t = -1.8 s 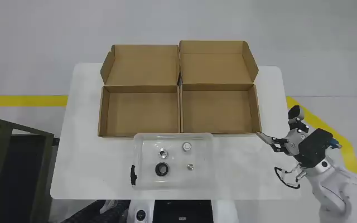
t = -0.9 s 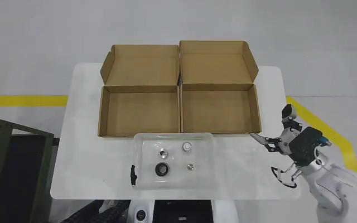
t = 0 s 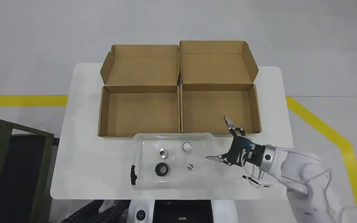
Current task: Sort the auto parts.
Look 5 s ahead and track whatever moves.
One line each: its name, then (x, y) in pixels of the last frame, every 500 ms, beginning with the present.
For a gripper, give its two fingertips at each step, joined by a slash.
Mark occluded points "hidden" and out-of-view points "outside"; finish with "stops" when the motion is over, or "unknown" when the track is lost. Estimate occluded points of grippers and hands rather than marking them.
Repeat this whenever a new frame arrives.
white spray bottle: (187, 147) (187, 147) (187, 147) (187, 147) (187, 147) (187, 147) (185, 148) (185, 145) (194, 131) (208, 113) (206, 108)
robot's right gripper: (206, 159)/(221, 119) (191, 170)/(199, 129) (184, 173)/(189, 133) (184, 174)/(188, 136) (183, 168)/(186, 138) (183, 158)/(186, 139) (182, 154)/(183, 143) (179, 155)/(181, 142) (190, 137)/(193, 124) (204, 118)/(208, 106) (202, 111)/(207, 101)

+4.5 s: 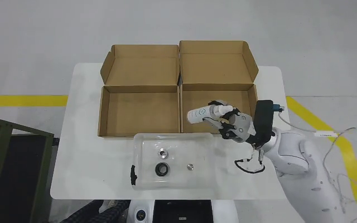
white spray bottle: (208, 113) (206, 108) (201, 102) (198, 101) (195, 101) stops
robot's right gripper: (204, 118)/(208, 106) (202, 111)/(207, 101) (196, 105)/(202, 96) (192, 102)/(198, 94) (189, 102)/(194, 95) (187, 112)/(205, 85) (190, 139)/(205, 101) (191, 175)/(196, 133) (191, 180)/(194, 140) (191, 181)/(192, 145) (191, 177)/(191, 151)

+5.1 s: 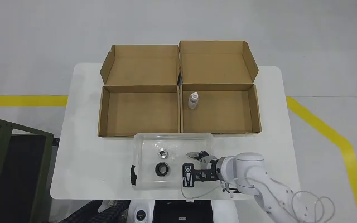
small vial with silver cap: hidden (190, 167) (189, 166) (185, 162) (190, 147) (209, 131) (216, 123) (210, 120) hidden hidden hidden
robot's right gripper: (191, 176)/(190, 153) (190, 175)/(189, 158) (188, 169)/(187, 163) (182, 167)/(182, 161) (186, 150)/(188, 142) (211, 129)/(213, 121) (216, 127)/(218, 120) (208, 121)/(210, 115) (207, 112)/(210, 107) (207, 109)/(210, 104) (205, 109)/(208, 103)

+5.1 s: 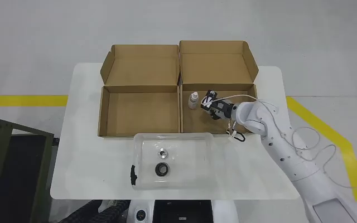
silver metal cylinder: (163, 153) (163, 153) (163, 153) (163, 153) (163, 153) (163, 153) hidden hidden (161, 152) (165, 144) (190, 126)
robot's right gripper: (204, 110)/(208, 102) (203, 109)/(209, 95) (192, 127)/(198, 108) (174, 151)/(176, 132) (170, 158)/(171, 140) (167, 159)/(168, 142) (163, 161)/(163, 145) (161, 161)/(161, 146) (159, 158)/(159, 147) (161, 150)/(164, 137) (193, 124)/(198, 112)

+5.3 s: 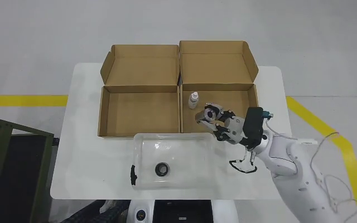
silver metal cylinder: (205, 115) (204, 113) (192, 112) (182, 107) (171, 103) hidden hidden hidden hidden hidden (163, 103)
robot's right gripper: (200, 120)/(205, 109) (198, 117)/(203, 106) (186, 117)/(191, 106) (173, 111)/(179, 100) (166, 106)/(171, 96) (161, 105)/(166, 95) (159, 104)/(163, 95) (159, 106)/(163, 96) (158, 107)/(163, 93) (153, 117)/(158, 99) (160, 150)/(166, 124)

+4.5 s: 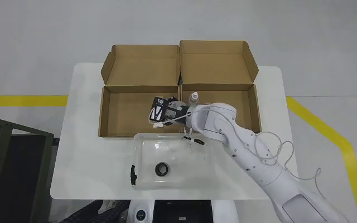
black cylindrical part: (162, 169) (162, 169) (162, 169) (162, 169) (162, 169) (161, 169) (160, 168) (168, 156) (175, 144) (176, 142) (175, 141)
robot's right gripper: (153, 117)/(158, 99) (160, 150)/(166, 124) (167, 173)/(171, 145) (167, 179)/(169, 152) (162, 182)/(162, 156) (159, 176)/(159, 160) (156, 175)/(156, 159) (162, 163)/(164, 146) (172, 152)/(175, 135) (172, 148)/(176, 132) (172, 149)/(176, 132)

